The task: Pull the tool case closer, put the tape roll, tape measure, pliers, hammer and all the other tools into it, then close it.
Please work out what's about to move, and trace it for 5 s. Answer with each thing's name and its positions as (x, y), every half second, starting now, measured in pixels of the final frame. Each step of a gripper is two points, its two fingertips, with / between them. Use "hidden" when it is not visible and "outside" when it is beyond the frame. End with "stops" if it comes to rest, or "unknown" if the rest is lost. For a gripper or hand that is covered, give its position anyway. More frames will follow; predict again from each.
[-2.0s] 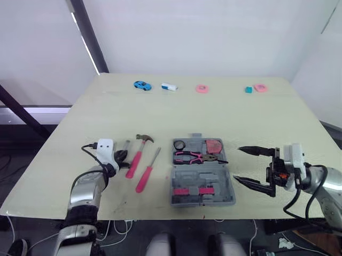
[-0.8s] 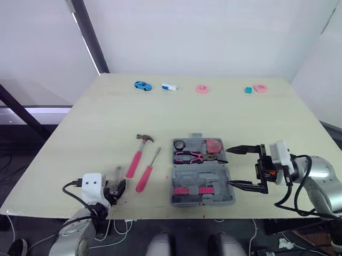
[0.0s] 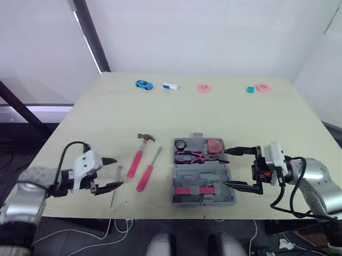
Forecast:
clear tester screwdriver: (115, 187) (115, 187) (115, 187) (115, 186) (117, 171) (119, 156) (121, 141) (129, 137) (123, 148) (108, 169) (114, 173)
left gripper: (118, 161)/(124, 182) (123, 167)/(105, 188) (127, 176)/(102, 176) (120, 174)/(115, 175) (119, 161)/(115, 163) (118, 148)/(114, 150) (117, 135)/(114, 138) (126, 139)/(127, 142) (121, 152)/(124, 155) (107, 171)/(110, 174) (115, 176)/(118, 178)
right gripper: (223, 151)/(222, 182) (222, 148)/(221, 179) (223, 148)/(221, 178) (223, 147)/(221, 177) (222, 147)/(220, 177) (221, 147)/(219, 176) (220, 147)/(219, 176) (222, 146)/(220, 176) (224, 144)/(221, 173) stops

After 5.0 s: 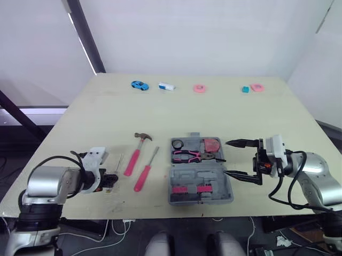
clear tester screwdriver: (114, 173) (116, 174) (119, 174) (120, 174) (121, 165) (139, 161) (167, 164) (188, 167) (195, 169) (197, 170) (198, 170)
left gripper: (115, 176)/(118, 178) (118, 174)/(122, 175) (118, 172)/(123, 173) (118, 172)/(123, 172) (121, 163)/(125, 164) (141, 159)/(143, 162) (169, 163)/(170, 166) (190, 167)/(191, 170) (196, 169)/(197, 173) (198, 169)/(198, 173) (199, 169)/(199, 173)
right gripper: (225, 143)/(223, 171) (226, 143)/(223, 171) (227, 143)/(224, 170) (227, 143)/(224, 170) (226, 145)/(224, 173) (230, 147)/(229, 176) (239, 149)/(236, 177) (245, 151)/(241, 178) stops

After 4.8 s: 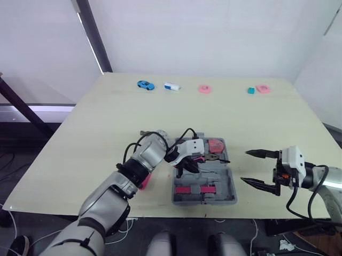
left gripper: (199, 169)/(199, 173) (199, 169)/(199, 172) (199, 169)/(199, 172) (198, 165)/(197, 171) (197, 161)/(196, 169) (201, 161)/(200, 165) (200, 164)/(200, 167) (199, 169)/(198, 172) (194, 158)/(194, 160) (153, 151)/(158, 154) (92, 177)/(112, 184)
right gripper: (245, 152)/(240, 178) (244, 153)/(239, 179) (244, 153)/(239, 179) (243, 153)/(238, 179) (242, 152)/(238, 178) (242, 152)/(237, 178) (242, 152)/(237, 178) (242, 152)/(237, 178) (245, 150)/(239, 174) (266, 154)/(254, 173) (296, 175)/(280, 190)

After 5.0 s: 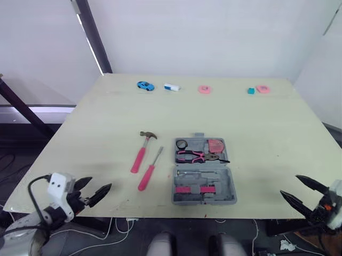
pink-handled hammer: (142, 151) (142, 151) (142, 151) (142, 151) (143, 151) (148, 150) (153, 149) (163, 152) (189, 167) (201, 174) (201, 176)
left gripper: (92, 177)/(112, 184) (103, 172)/(122, 179) (119, 146)/(138, 148) (131, 142)/(144, 144) (143, 139)/(149, 140) (155, 139)/(160, 141) (168, 138)/(171, 141) (183, 143)/(185, 147) (210, 168)/(210, 173) (220, 179)/(219, 184) (221, 180)/(219, 185)
right gripper: (296, 175)/(280, 190) (293, 176)/(278, 194) (262, 155)/(253, 179) (255, 150)/(247, 174) (248, 144)/(240, 169) (247, 145)/(240, 170) (245, 146)/(239, 171) (246, 148)/(240, 174) (255, 157)/(248, 183) (260, 160)/(252, 185) (260, 159)/(251, 185)

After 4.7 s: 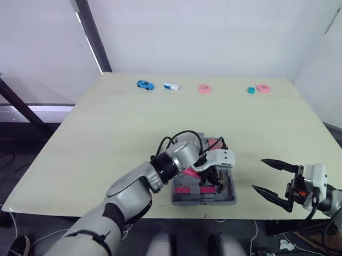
pink-handled hammer: (201, 175) (202, 176) (202, 177) (203, 178) (203, 178) (203, 178) (203, 179) (203, 181) stops
left gripper: (219, 180)/(218, 185) (222, 180)/(220, 185) (224, 180)/(223, 185) (222, 177)/(221, 182) (219, 173)/(218, 179) (216, 169)/(215, 176) (216, 172)/(216, 177) (218, 176)/(217, 180) stops

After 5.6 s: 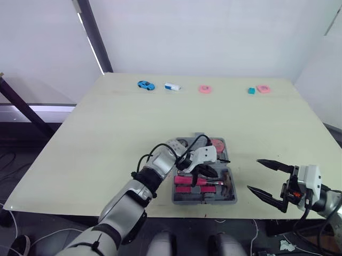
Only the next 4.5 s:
left gripper: (218, 174)/(217, 177) (209, 158)/(209, 161) (205, 155)/(204, 158) (207, 171)/(206, 174) (207, 178)/(206, 181) (207, 179)/(206, 182) (208, 179)/(207, 182) (207, 178)/(206, 181) (208, 178)/(207, 181) (185, 146)/(185, 148)
right gripper: (256, 161)/(247, 186) (256, 161)/(247, 186) (256, 161)/(247, 186) (256, 161)/(247, 186) (256, 161)/(247, 186) (256, 161)/(247, 186) (256, 161)/(247, 186) (256, 162)/(247, 187) (256, 162)/(247, 187) (265, 156)/(253, 176)

